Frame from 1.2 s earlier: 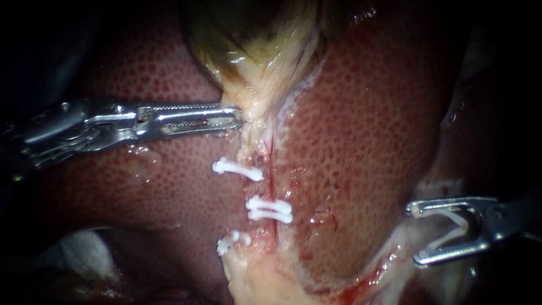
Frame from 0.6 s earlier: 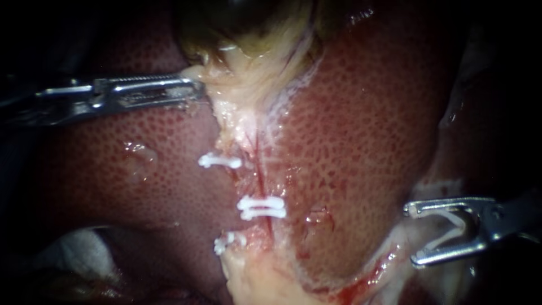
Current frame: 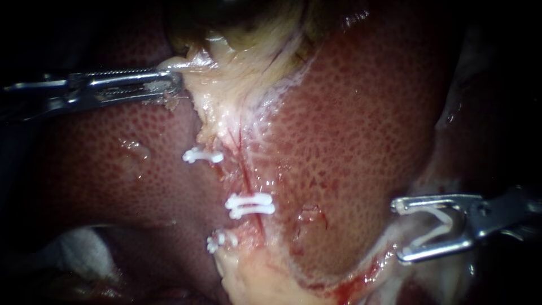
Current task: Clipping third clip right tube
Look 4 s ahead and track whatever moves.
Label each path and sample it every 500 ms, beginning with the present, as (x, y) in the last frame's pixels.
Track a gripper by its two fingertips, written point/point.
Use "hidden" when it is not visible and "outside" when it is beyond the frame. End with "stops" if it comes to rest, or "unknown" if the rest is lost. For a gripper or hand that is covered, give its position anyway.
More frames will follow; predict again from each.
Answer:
white surgical clip: (429, 224) (378, 191) (324, 184) (270, 178) (259, 180) (248, 181) (239, 181) stops
right gripper: (393, 204)/(399, 257) (342, 172)/(343, 221) (296, 167)/(290, 211) (249, 163)/(237, 200) (236, 167)/(227, 202) (223, 170)/(217, 203) (213, 172)/(209, 201) (211, 173)/(205, 193) (215, 177)/(208, 190)

